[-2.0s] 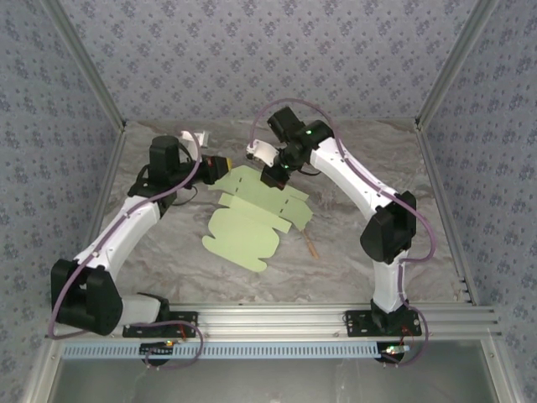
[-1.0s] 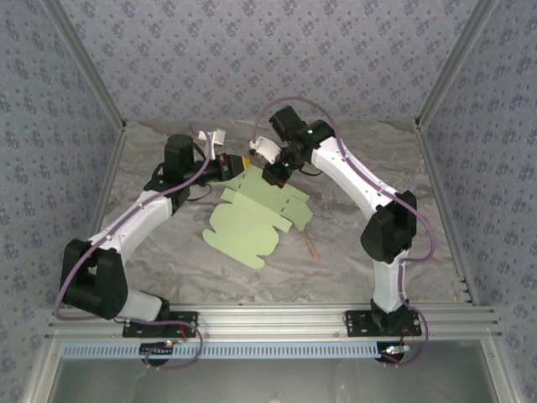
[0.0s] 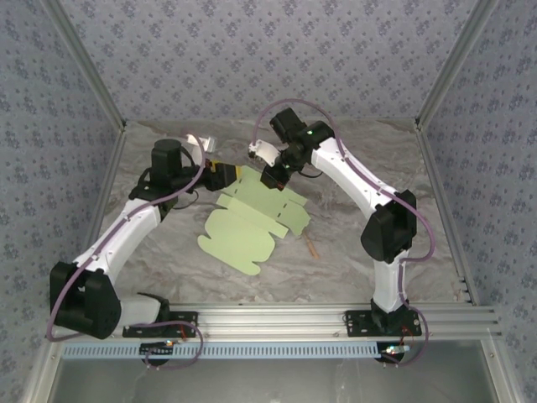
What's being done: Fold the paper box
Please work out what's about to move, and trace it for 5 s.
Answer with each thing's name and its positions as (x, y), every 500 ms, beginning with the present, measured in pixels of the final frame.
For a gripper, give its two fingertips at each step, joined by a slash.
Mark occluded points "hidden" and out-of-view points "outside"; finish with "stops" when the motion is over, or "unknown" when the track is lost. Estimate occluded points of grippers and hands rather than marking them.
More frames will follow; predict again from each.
light green paper box blank: (251, 218) (252, 220) (254, 222) (253, 218) (249, 217) (248, 217) (251, 219) (258, 222) (263, 226) stops
robot's left gripper: (229, 167)/(239, 169) (241, 179)/(246, 182) (244, 176)/(245, 177) (248, 171)/(248, 171) (248, 171)/(248, 171) (249, 171)/(249, 171) (241, 174)/(249, 180) (209, 166)/(222, 169) (196, 185)/(209, 183) (201, 193)/(215, 191) (207, 195)/(221, 194)

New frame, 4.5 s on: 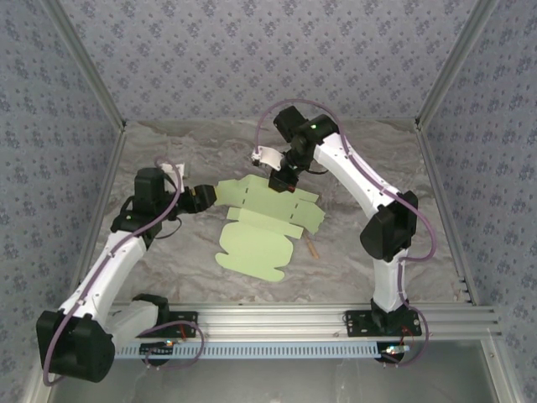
light green paper box blank: (264, 226) (267, 226) (268, 226) (267, 227) (266, 228) (265, 229) (269, 230) (266, 226) (264, 218) (258, 213) (255, 216)
robot's left gripper: (202, 193)/(215, 191) (207, 195)/(221, 194) (219, 191)/(233, 194) (223, 190)/(232, 193) (228, 194)/(233, 196) (228, 195)/(231, 197) (232, 197)/(233, 198) (229, 193)/(233, 195) (211, 199)/(223, 200) (220, 220)/(226, 218) (222, 228)/(224, 227)
robot's right gripper: (272, 189)/(272, 188) (273, 189)/(273, 188) (273, 189)/(273, 188) (273, 189)/(273, 189) (271, 190)/(272, 189) (272, 191)/(272, 190) (274, 188)/(275, 187) (272, 185)/(272, 185) (277, 179)/(277, 179) (260, 177)/(261, 177) (255, 180)/(255, 180)

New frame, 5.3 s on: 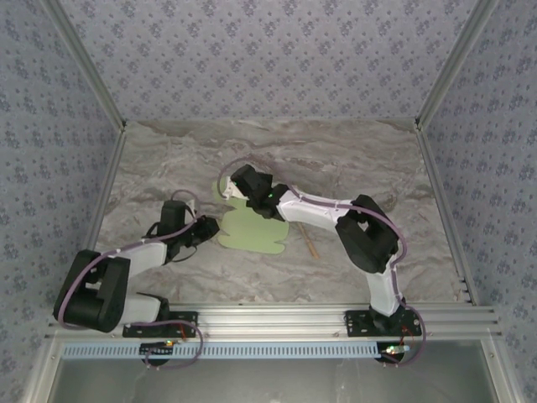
light green paper box blank: (256, 217) (260, 212) (265, 208) (265, 205) (263, 205) (263, 207) (263, 209) (263, 210) stops
robot's left gripper: (216, 227)/(219, 226) (192, 205)/(199, 201) (196, 192)/(206, 188) (200, 196)/(212, 193) (226, 181)/(239, 191) (232, 169)/(241, 180) (243, 173)/(244, 174) (237, 172)/(237, 172) (237, 173)/(237, 173) (238, 175)/(238, 175) (232, 173)/(235, 177)
robot's right gripper: (257, 181)/(257, 181) (256, 181)/(256, 180) (258, 178)/(258, 177) (263, 174)/(263, 173) (269, 166)/(269, 166) (269, 176)/(269, 176) (268, 178)/(268, 178) (272, 176)/(274, 171) (275, 181)/(277, 175) stops

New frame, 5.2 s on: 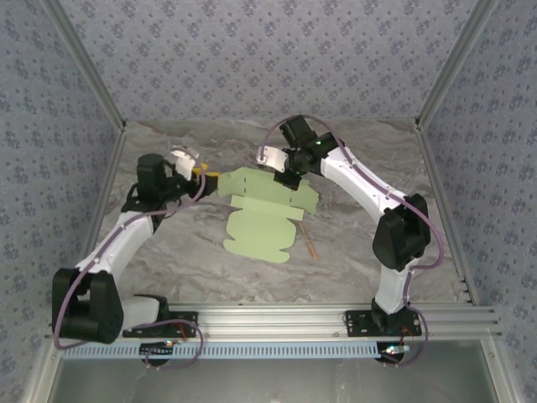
robot's left gripper: (207, 167)/(219, 175) (209, 180)/(221, 184) (223, 179)/(229, 181) (218, 183)/(225, 183) (194, 180)/(202, 176) (215, 181)/(222, 179) (227, 187)/(233, 188) (233, 192)/(238, 195) (236, 192)/(241, 196) (222, 184)/(228, 189) (214, 186)/(220, 194)

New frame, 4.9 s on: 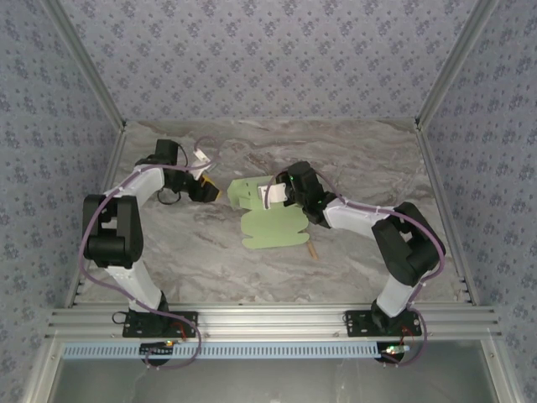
light green paper box blank: (271, 211) (270, 211) (273, 211) (276, 213) (270, 211) (258, 208) (262, 210) (266, 207) stops
robot's left gripper: (214, 187)/(220, 193) (219, 185)/(222, 194) (232, 188)/(233, 197) (236, 190)/(237, 198) (233, 189)/(234, 198) (216, 188)/(218, 196) (219, 193)/(220, 200) (224, 193)/(225, 201) (230, 194)/(232, 202) (231, 192)/(235, 200) (229, 189)/(235, 195)
robot's right gripper: (277, 177)/(277, 177) (276, 178)/(276, 177) (277, 177)/(276, 177) (278, 177)/(278, 176) (274, 176)/(274, 176) (257, 174)/(257, 174) (260, 174)/(260, 174) (262, 172)/(261, 172) stops

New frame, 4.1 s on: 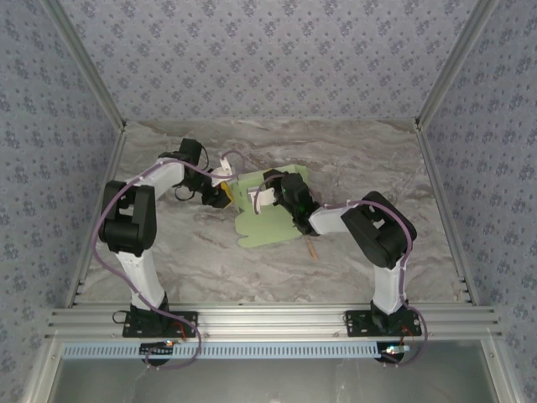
robot's left gripper: (230, 193)/(233, 202) (232, 191)/(236, 199) (229, 188)/(235, 194) (227, 185)/(235, 192) (229, 184)/(237, 197) (212, 182)/(220, 197) (221, 180)/(225, 193) (231, 182)/(233, 195) (233, 183)/(236, 194) (235, 179)/(241, 189) (235, 180)/(242, 189)

